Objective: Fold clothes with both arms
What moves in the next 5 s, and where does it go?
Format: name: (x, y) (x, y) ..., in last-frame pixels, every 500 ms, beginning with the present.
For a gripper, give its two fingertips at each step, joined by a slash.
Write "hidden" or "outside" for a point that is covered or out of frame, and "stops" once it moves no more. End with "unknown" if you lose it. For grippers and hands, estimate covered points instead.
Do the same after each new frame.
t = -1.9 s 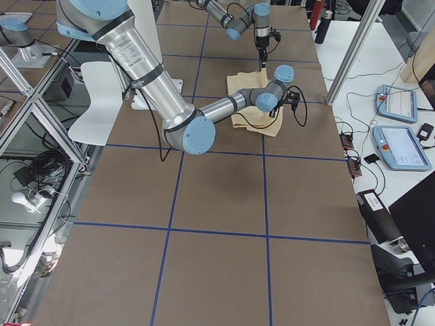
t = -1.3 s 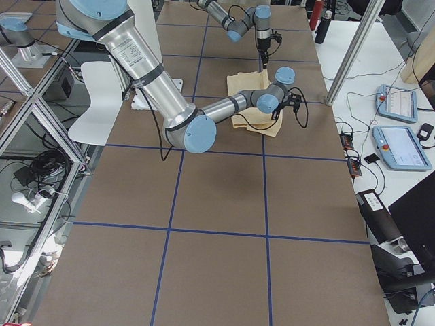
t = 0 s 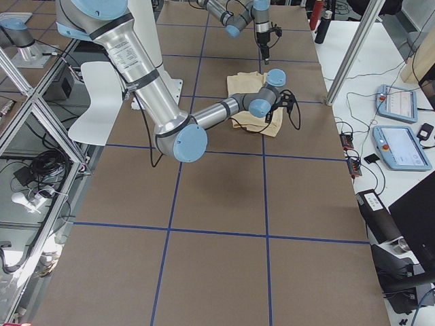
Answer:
pale yellow shirt: (256, 103) (256, 103) (255, 103) (255, 104) (255, 104) (249, 108) (234, 116) (217, 117) stops
robot's left gripper: (264, 60)/(267, 65) (262, 56)/(264, 60) (261, 54)/(263, 58) (260, 54)/(262, 58) (260, 54)/(262, 59) (261, 54)/(263, 58) (261, 54)/(263, 58) (261, 54)/(263, 58) (252, 57)/(254, 61) (223, 70)/(226, 73) (211, 80)/(215, 84)
robot's right gripper: (269, 114)/(267, 122) (251, 111)/(247, 125) (239, 115)/(235, 128) (236, 118)/(233, 128) (233, 120)/(233, 122) (227, 122)/(227, 122) (201, 120)/(200, 120) (178, 113)/(178, 113) (190, 107)/(186, 115) (217, 97)/(210, 111) (227, 90)/(221, 105)

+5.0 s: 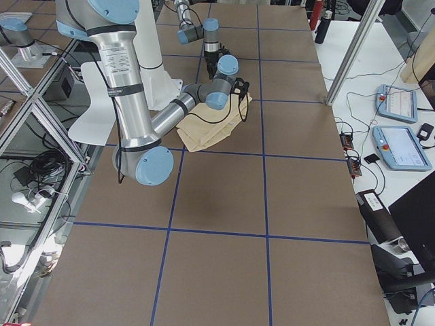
pale yellow shirt: (213, 117) (213, 117) (213, 117) (213, 117) (214, 117) (216, 115) (218, 113) (225, 108) (236, 102) (241, 99) (240, 99)
robot's left gripper: (211, 80)/(215, 84) (213, 82)/(217, 87) (214, 83)/(218, 88) (214, 84)/(218, 89) (215, 86)/(217, 89) (219, 86)/(219, 87) (228, 82)/(228, 82) (245, 79)/(245, 79) (263, 81)/(263, 81) (272, 83)/(272, 83) (271, 78)/(275, 81)

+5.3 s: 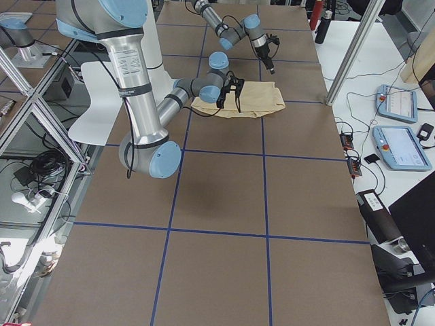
robot's left gripper: (269, 70)/(273, 74) (261, 59)/(263, 63) stops
robot's right gripper: (228, 93)/(222, 107) (217, 96)/(217, 107) (214, 102)/(216, 111) (213, 103)/(215, 112) (212, 106)/(215, 115) (211, 110)/(213, 119) (213, 109)/(215, 118) (222, 101)/(226, 110) (229, 105)/(234, 114) (229, 108)/(233, 117) (230, 111)/(234, 120)

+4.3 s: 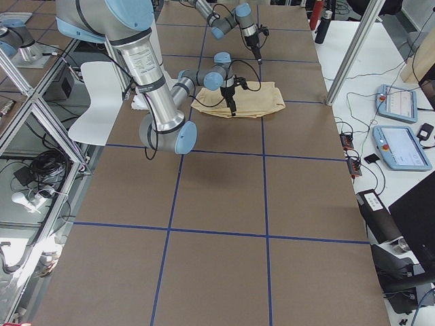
robot's left gripper: (258, 60)/(260, 64) (258, 60)/(260, 65) (258, 60)/(261, 65) (258, 60)/(260, 65) (258, 60)/(260, 65) (258, 60)/(260, 65) (258, 61)/(260, 65) (258, 61)/(260, 65) (256, 61)/(259, 65) (237, 69)/(241, 71) (218, 76)/(222, 78)
robot's right gripper: (229, 107)/(234, 115) (230, 110)/(234, 118) (229, 112)/(233, 121) (228, 114)/(232, 123) (239, 106)/(243, 115) (248, 108)/(253, 117) (250, 113)/(255, 122) (253, 119)/(259, 128) (253, 113)/(259, 124) (243, 102)/(246, 114) (231, 96)/(232, 109)

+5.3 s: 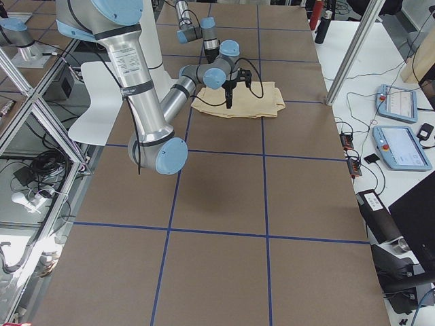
robot's right gripper: (228, 94)/(229, 108) (227, 94)/(228, 107) (227, 94)/(228, 108) (227, 95)/(228, 108) (227, 95)/(228, 108) (227, 95)/(228, 108) (225, 94)/(225, 107) (214, 91)/(210, 103) (205, 93)/(197, 103) (206, 97)/(197, 106) (205, 100)/(197, 109)

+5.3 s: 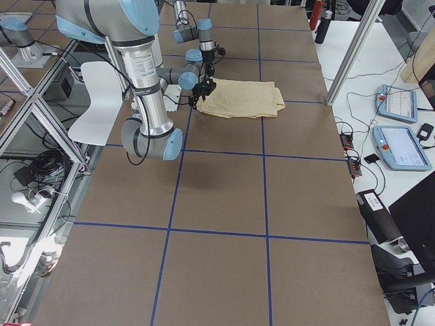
pale yellow shirt: (240, 99) (240, 99) (240, 99) (240, 99) (240, 99) (240, 98) (237, 97) (231, 96) (236, 96) (242, 96) (247, 95)
robot's left gripper: (211, 83)/(211, 83) (211, 83)/(211, 83) (211, 83)/(211, 83) (211, 83)/(211, 83) (211, 83)/(211, 83) (211, 81)/(211, 81) (203, 77)/(203, 77) (194, 78)/(195, 78) (209, 71)/(209, 71) (233, 69)/(233, 70) (250, 71)/(250, 71)
robot's right gripper: (204, 100)/(195, 109) (203, 100)/(195, 109) (204, 101)/(196, 110) (203, 103)/(197, 110) (203, 105)/(203, 106) (203, 102)/(203, 102) (199, 99)/(198, 99) (195, 96)/(195, 97) (213, 93)/(212, 93) (236, 87)/(235, 88) (255, 91)/(254, 92)

